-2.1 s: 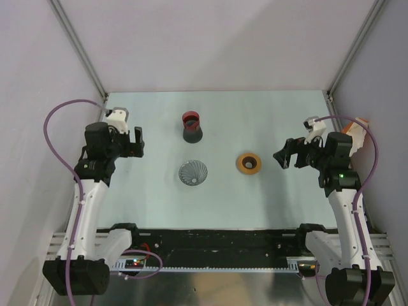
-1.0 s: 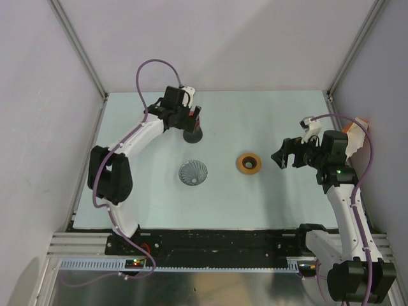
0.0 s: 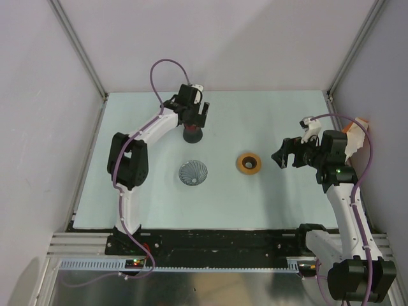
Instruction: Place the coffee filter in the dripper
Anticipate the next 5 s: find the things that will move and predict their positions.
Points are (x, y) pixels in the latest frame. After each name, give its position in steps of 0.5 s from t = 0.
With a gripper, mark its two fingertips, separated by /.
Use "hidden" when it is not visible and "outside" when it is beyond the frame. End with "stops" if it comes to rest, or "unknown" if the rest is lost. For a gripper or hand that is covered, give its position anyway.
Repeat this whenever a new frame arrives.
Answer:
glass carafe with red rim: (192, 128) (194, 129) (215, 137) (226, 163) (227, 178) (225, 181) stops
robot's left gripper: (184, 119)/(202, 124) (186, 120)/(201, 124) (211, 124)/(223, 135) (232, 148)/(238, 165) (231, 165)/(233, 182) (230, 167)/(232, 188) (227, 166)/(229, 187) (218, 162)/(220, 185) (182, 139)/(195, 160) (176, 149)/(189, 168) (175, 149)/(189, 167)
robot's right gripper: (273, 155)/(292, 151) (273, 155)/(292, 151) (274, 155)/(293, 151) (280, 153)/(298, 151) (280, 154)/(296, 152) (280, 154)/(296, 152) (279, 155)/(295, 153) (278, 157)/(294, 155) (260, 153)/(277, 148) (250, 160)/(264, 155) (252, 163)/(260, 160)

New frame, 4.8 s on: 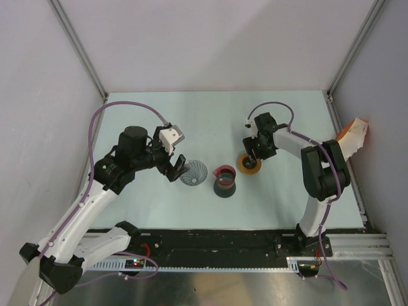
orange wooden ring holder: (249, 163) (250, 161) (253, 145) (236, 159) (227, 169) stops
robot's left gripper: (175, 149)/(189, 167) (175, 149)/(189, 167) (176, 150)/(190, 167) (173, 148)/(188, 165) (169, 146)/(185, 161) (170, 146)/(185, 162) (171, 147)/(186, 162) (171, 147)/(186, 163) (171, 147)/(186, 162) (165, 143)/(182, 157) (169, 146)/(185, 155)
robot's right gripper: (251, 163)/(263, 159) (255, 163)/(260, 161) (255, 140)/(261, 136) (235, 159)/(239, 154) (230, 166)/(234, 161) (230, 167)/(234, 163) (229, 167)/(234, 162) (229, 168)/(233, 163) (225, 170)/(235, 161) (230, 160)/(245, 146) (271, 136)/(292, 129)

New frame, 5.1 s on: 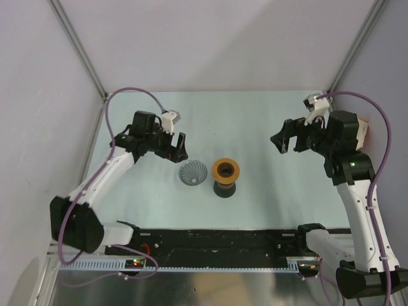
ribbed glass dripper: (193, 173) (193, 173) (189, 171) (201, 156) (213, 156) (222, 163) (225, 164) (226, 164) (225, 168) stops
robot's left gripper: (170, 149)/(187, 156) (178, 167)/(188, 170) (183, 171)/(183, 171) (192, 147)/(192, 147) (206, 155)/(206, 155) (215, 163)/(215, 163) (217, 163)/(217, 163) (218, 163)/(219, 163) (213, 161)/(222, 163) (205, 147)/(218, 152) (200, 157)/(212, 162)
robot's right gripper: (272, 138)/(293, 131) (269, 148)/(288, 144) (268, 148)/(286, 145) (263, 149)/(281, 144) (257, 153)/(276, 146) (258, 152)/(276, 146) (258, 152)/(276, 146) (258, 152)/(276, 146) (257, 153)/(276, 146) (249, 157)/(264, 151) (235, 169)/(244, 163)

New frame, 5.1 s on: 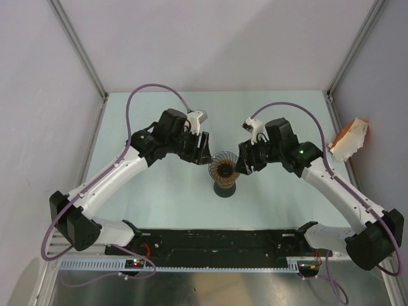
robot's left gripper: (201, 157)/(212, 161) (206, 159)/(214, 162) (209, 158)/(215, 160) (212, 158)/(215, 159) (214, 158)/(214, 158) stops
robot's right gripper: (234, 169)/(243, 164) (234, 166)/(242, 161) (235, 162)/(242, 158) (236, 159)/(240, 158) stops

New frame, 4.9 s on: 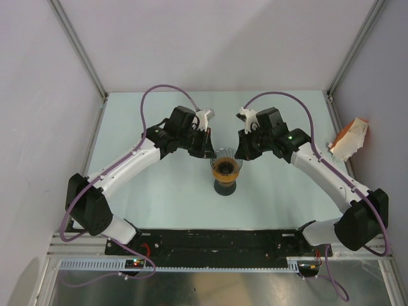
robot's left gripper: (216, 157)/(216, 157) (217, 157)/(218, 157) (216, 159)/(220, 161) (211, 157)/(221, 160) (204, 144)/(220, 150) (185, 143)/(200, 153) (186, 146)/(200, 155) (187, 147)/(201, 155) stops
robot's right gripper: (237, 157)/(237, 156) (235, 159)/(238, 158) (236, 162)/(241, 160) (234, 162)/(245, 157) (239, 151)/(255, 143) (275, 138)/(297, 134) (325, 154)/(342, 161) (344, 152)/(356, 158) (343, 154)/(355, 159) (345, 150)/(357, 156) (349, 147)/(358, 151)

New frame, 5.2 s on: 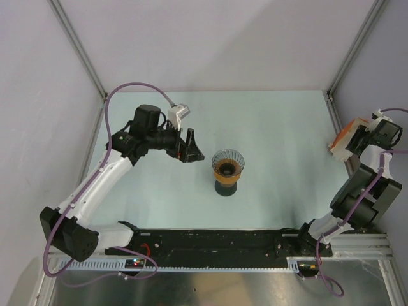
white paper coffee filter: (351, 141) (351, 141) (351, 141) (350, 141) (350, 141) (347, 135) (315, 138) (252, 165) (233, 183) (224, 183) (223, 162)
robot's left gripper: (190, 149)/(203, 157) (190, 149)/(204, 157) (190, 149)/(204, 157) (190, 149)/(204, 157) (190, 149)/(204, 157) (185, 146)/(199, 153) (177, 139)/(191, 152) (179, 147)/(188, 169) (208, 162)/(210, 186) (220, 176)/(220, 184) (218, 165)/(218, 165)
robot's right gripper: (349, 146)/(357, 149) (350, 145)/(354, 147) (354, 143)/(355, 143) (352, 142)/(353, 143) (351, 144)/(351, 144) (351, 138)/(351, 138) (324, 131)/(324, 131) (266, 165)/(266, 165) (245, 178)/(245, 178) (235, 178)/(235, 178) (237, 167)/(244, 149)

